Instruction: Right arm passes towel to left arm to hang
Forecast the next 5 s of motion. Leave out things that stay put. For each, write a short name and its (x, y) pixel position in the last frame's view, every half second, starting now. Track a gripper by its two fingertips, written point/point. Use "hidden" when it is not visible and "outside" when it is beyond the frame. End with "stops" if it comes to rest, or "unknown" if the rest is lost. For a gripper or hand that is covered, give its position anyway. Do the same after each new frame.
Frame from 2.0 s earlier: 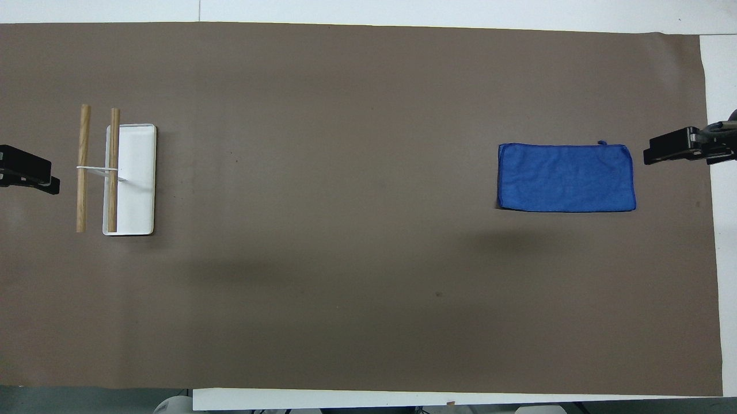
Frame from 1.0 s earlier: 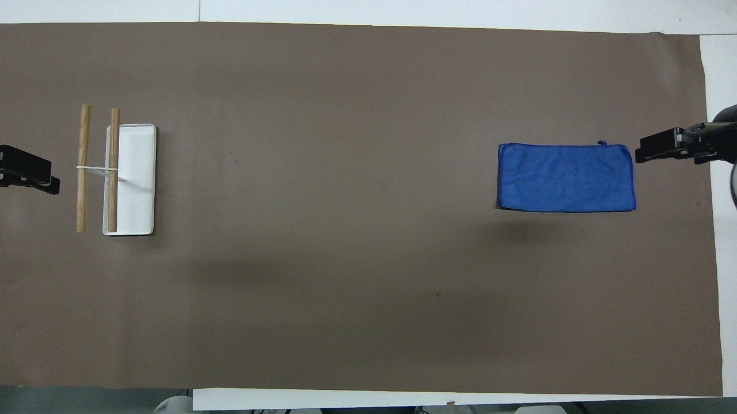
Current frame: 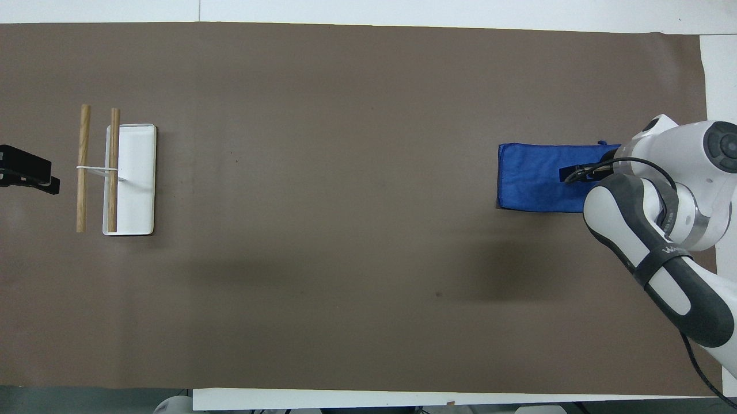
blue towel: (567, 177) (567, 177) (566, 177) (560, 177) (525, 188) (411, 200) (298, 205) (246, 216) (246, 215) (246, 212) (252, 209)
robot's left gripper: (51, 187)/outside (51, 187)/outside (51, 187)/outside (52, 177)/outside (93, 158)/(50, 200) (136, 142)/(125, 199) (203, 149)/(202, 202) (220, 156)/(220, 203) (225, 170)/(225, 198) (227, 185)/(227, 186) (227, 185)/(227, 186)
robot's right gripper: (602, 174)/(563, 176) (593, 177)/(557, 179) (582, 176)/(562, 178) (575, 177)/(572, 177) (547, 178)/(544, 177) (431, 183)/(429, 180) (314, 187)/(312, 183) (269, 198)/(267, 194) (269, 198)/(267, 193) (269, 196)/(267, 192) (272, 198)/(265, 183)

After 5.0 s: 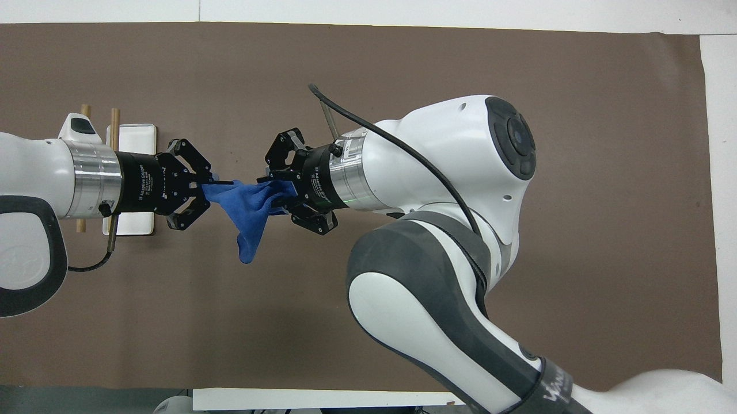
blue towel: (252, 209) (235, 191) (246, 190) (203, 171) (168, 169) (148, 163) (142, 156) (138, 155) (118, 159) (94, 153) (89, 153)
robot's left gripper: (227, 185)/(227, 186) (219, 169)/(219, 170) (209, 159)/(209, 160) (177, 151)/(177, 152) (147, 153)/(147, 154) (117, 139)/(117, 140) (106, 131)/(107, 131) (99, 132)/(99, 133) (64, 134)/(64, 135) (19, 128)/(19, 129) (8, 134)/(8, 135)
robot's right gripper: (272, 199)/(264, 182) (308, 206)/(272, 160) (424, 163)/(372, 154) (567, 138)/(509, 137) (720, 142)/(660, 141) (689, 144)/(629, 142) (690, 143)/(629, 140) (682, 142)/(622, 141) (680, 143)/(620, 142) (674, 143)/(614, 143) (674, 143)/(614, 143)

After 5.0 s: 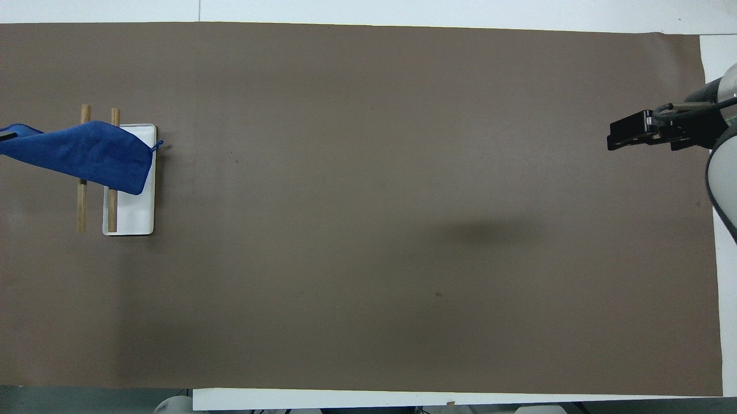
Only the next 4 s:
blue towel: (89, 153) (91, 160) (94, 164) (89, 167) (88, 168) (104, 168) stops
robot's left gripper: (8, 135)/(8, 136) (17, 147)/(17, 148) (17, 163)/(17, 164) (11, 166)/(11, 167) (5, 164)/(5, 174) outside outside (11, 145)/outside (39, 176)/outside
robot's right gripper: (674, 143)/(614, 143) (673, 144)/(613, 144) (674, 144)/(614, 144) (685, 145)/(625, 143) (685, 145)/(625, 143) (689, 145)/(629, 142) stops

